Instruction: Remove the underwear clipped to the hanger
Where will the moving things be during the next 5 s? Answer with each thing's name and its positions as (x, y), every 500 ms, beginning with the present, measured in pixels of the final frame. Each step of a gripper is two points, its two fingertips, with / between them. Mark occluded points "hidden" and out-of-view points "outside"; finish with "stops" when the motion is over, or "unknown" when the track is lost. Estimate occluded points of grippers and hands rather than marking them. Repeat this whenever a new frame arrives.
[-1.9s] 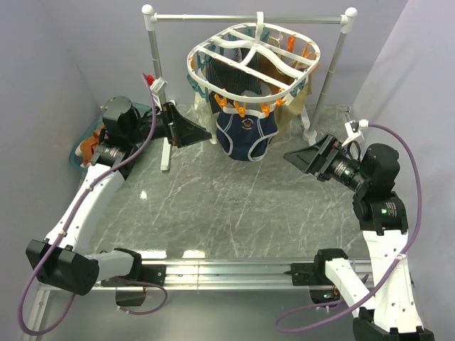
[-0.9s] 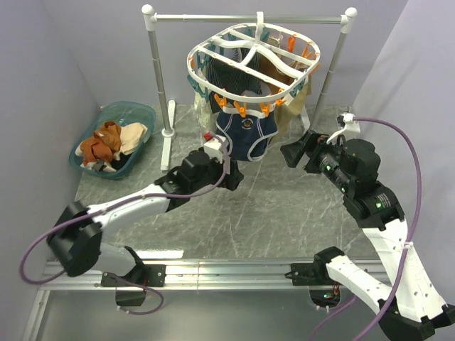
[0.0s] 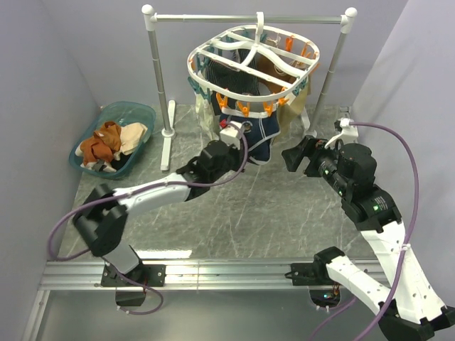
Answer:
navy underwear with white trim: (250, 136) (242, 139) (250, 149) (245, 151) (239, 153) (241, 152) (250, 149) (258, 149) (260, 151) (257, 155) (254, 156)
pale yellow underwear: (206, 112) (203, 109) (205, 115) (206, 116) (206, 117) (213, 119) (218, 120) (220, 121) (221, 122) (223, 125) (224, 126)
robot's left gripper: (249, 154)/(249, 154) (242, 158)/(242, 158) (254, 174)/(254, 174) (255, 172)/(255, 172) (251, 169)/(251, 169) (245, 169)/(245, 169) (248, 162)/(248, 162) (262, 167)/(262, 167) (250, 159)/(268, 166) (244, 119)/(268, 123) (246, 109)/(273, 112)
robot's right gripper: (284, 151)/(308, 154) (271, 133)/(296, 132) (258, 114)/(289, 114) (259, 105)/(286, 106) (270, 107)/(277, 107) (271, 124)/(301, 126) (256, 192)/(277, 182) (250, 176)/(272, 167) (261, 169)/(261, 169) (259, 172)/(259, 172) (257, 173)/(257, 173)

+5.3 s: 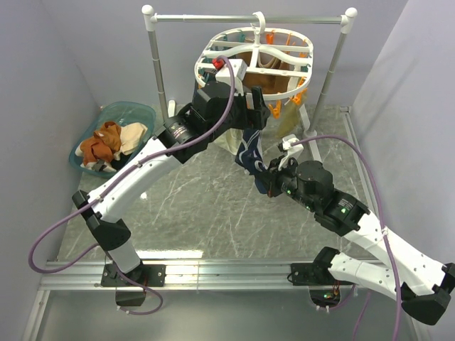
navy underwear with white trim: (253, 156) (250, 167) (248, 180) (246, 193) (235, 197) (226, 199) (154, 150) (115, 110) (131, 119) stops
pale yellow underwear: (223, 126) (221, 125) (219, 124) (216, 123) (216, 119) (210, 119) (210, 117) (205, 117) (205, 114) (201, 112) (199, 111)
khaki underwear: (291, 108) (291, 109) (291, 109) (291, 110) (290, 112) (290, 111) (287, 114) (286, 113) (284, 114) (282, 115) (281, 116)
robot's left gripper: (243, 109)/(269, 112) (260, 106)/(266, 107) (245, 107)/(273, 114) (223, 167)/(239, 184) (232, 187)/(242, 209) (237, 204)/(237, 205) (151, 154)/(152, 154) (106, 112)/(117, 107) (104, 119)/(127, 107) (125, 120)/(149, 112) (123, 132)/(147, 124)
robot's right gripper: (257, 174)/(257, 174) (255, 174)/(255, 174) (255, 176)/(255, 176) (246, 189)/(246, 189) (227, 195)/(227, 195) (227, 184)/(234, 175) (259, 149)/(278, 144) (245, 156)/(266, 151) (243, 156)/(265, 149) (208, 145)/(235, 135) (180, 126)/(207, 121)

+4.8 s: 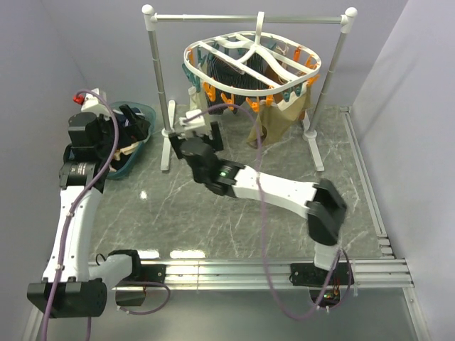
pale yellow underwear: (198, 110) (201, 112) (210, 121) (215, 129) (215, 131) (220, 130) (222, 131) (230, 135) (240, 139) (239, 140) (237, 141)
khaki underwear: (280, 117) (282, 115) (288, 114) (295, 110) (298, 108) (297, 108) (299, 106) (300, 102) (302, 96) stops
white round clip hanger: (252, 66) (255, 63) (257, 67) (258, 67) (256, 68) (259, 68) (261, 67) (263, 67) (266, 66) stops
robot's left gripper: (124, 131)/(148, 123) (124, 137)/(148, 129) (135, 143)/(157, 137) (187, 160)/(200, 171) (214, 161)/(231, 177) (222, 163)/(231, 169) (223, 164)/(223, 164) (238, 176)/(238, 176) (246, 176)/(246, 176) stops
robot's right gripper: (185, 138)/(211, 131) (204, 113)/(206, 113) (212, 128)/(212, 128) (217, 141)/(217, 141) (213, 156)/(213, 156) (214, 152)/(214, 152) (219, 146)/(234, 142) (249, 127)/(274, 124) (245, 123)/(271, 119) (251, 106)/(258, 105) (247, 121)/(275, 116)

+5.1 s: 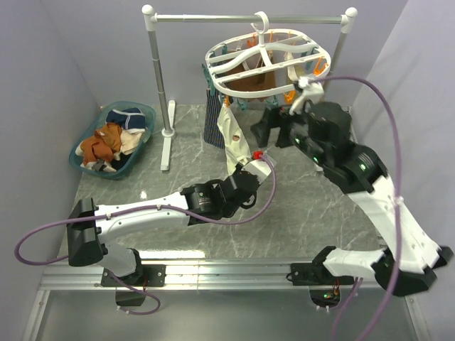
pale yellow underwear: (237, 141) (235, 133) (244, 136) (250, 135) (248, 138) (248, 143) (248, 143) (255, 146) (268, 148) (275, 152) (265, 155)
khaki underwear: (301, 98) (298, 99) (301, 97) (299, 99) (300, 97) (300, 95) (300, 95) (299, 94) (294, 89) (286, 81) (285, 83)
robot's left gripper: (249, 176)/(249, 176) (249, 159)/(249, 159) (260, 164)/(260, 164) (263, 155)/(263, 155) (254, 147)/(262, 148) (214, 117)/(236, 118) (202, 109)/(224, 109) (202, 113)/(222, 114) (213, 118)/(227, 119) (239, 128)/(246, 130) (249, 126)/(255, 126)
robot's right gripper: (252, 126)/(280, 121) (276, 165)/(300, 161) (254, 178)/(276, 167) (249, 163)/(272, 151) (255, 157)/(255, 157) (259, 162)/(259, 162) (259, 164)/(259, 164) (260, 169)/(260, 169) (298, 165)/(298, 165) (274, 179)/(274, 179) (262, 188)/(262, 188)

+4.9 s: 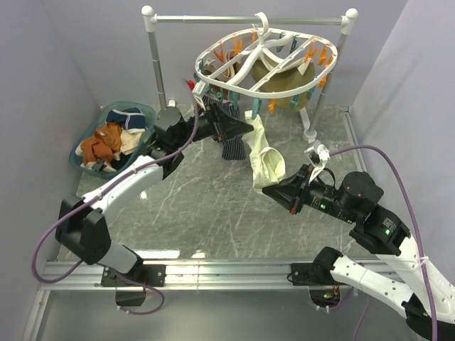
pale yellow underwear: (265, 155) (265, 157) (264, 157) (261, 168) (256, 197) (255, 202) (249, 186) (240, 185) (231, 179) (210, 161) (121, 134)
khaki underwear: (284, 82) (288, 85) (288, 86) (288, 87) (291, 87) (291, 85) (296, 96) (296, 99) (299, 105) (300, 106) (292, 111)
white round clip hanger: (266, 65) (268, 65) (268, 66) (267, 66) (270, 66) (269, 63) (265, 67) (267, 67) (263, 67) (260, 67) (255, 67)
robot's left gripper: (247, 126)/(253, 127) (256, 116)/(259, 114) (258, 108)/(257, 104) (259, 104)/(257, 103) (259, 103)/(258, 102) (251, 120)/(253, 113) (226, 150)/(235, 153) (233, 183)/(230, 202) (239, 184)/(238, 198) (220, 170)/(220, 170) (120, 127)/(121, 127)
robot's right gripper: (262, 187)/(262, 187) (261, 190)/(261, 190) (260, 191)/(260, 191) (259, 193)/(259, 193) (256, 193)/(256, 193) (256, 192)/(256, 192) (250, 188)/(250, 188) (239, 178)/(239, 178) (227, 178)/(227, 178) (236, 155)/(252, 147) (250, 144)/(271, 139)

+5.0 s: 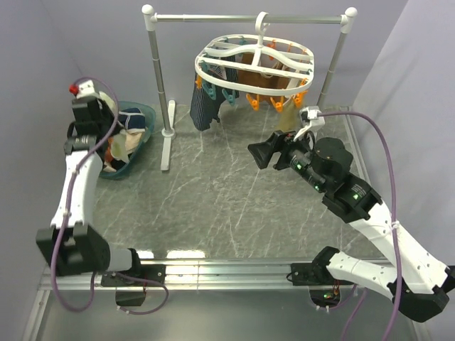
pale yellow underwear: (114, 131) (110, 138) (105, 135) stops
khaki underwear: (291, 112) (294, 114) (292, 114) (290, 115) (278, 122) (276, 126) (276, 128) (273, 129) (272, 130) (273, 135) (270, 141)
white round clip hanger: (255, 67) (255, 67) (256, 67) (256, 68) (252, 68) (250, 66) (249, 65) stops
robot's left gripper: (117, 124)/(117, 123) (98, 138)/(119, 126) (143, 130)/(166, 125) (182, 154)/(203, 156) (212, 159)/(231, 168) (243, 154)/(262, 172) (253, 149)/(270, 162) (254, 159)/(254, 159) (259, 165)/(259, 165) (263, 164)/(263, 164) (263, 175)/(263, 175)
robot's right gripper: (250, 144)/(272, 140) (290, 139)/(317, 145) (281, 136)/(307, 138) (291, 119)/(291, 119) (264, 130)/(264, 130) (254, 140)/(254, 140) (252, 139)/(252, 139) (254, 137)/(264, 133) (277, 117)/(294, 113) (272, 115)/(290, 111) (260, 123)/(272, 113)

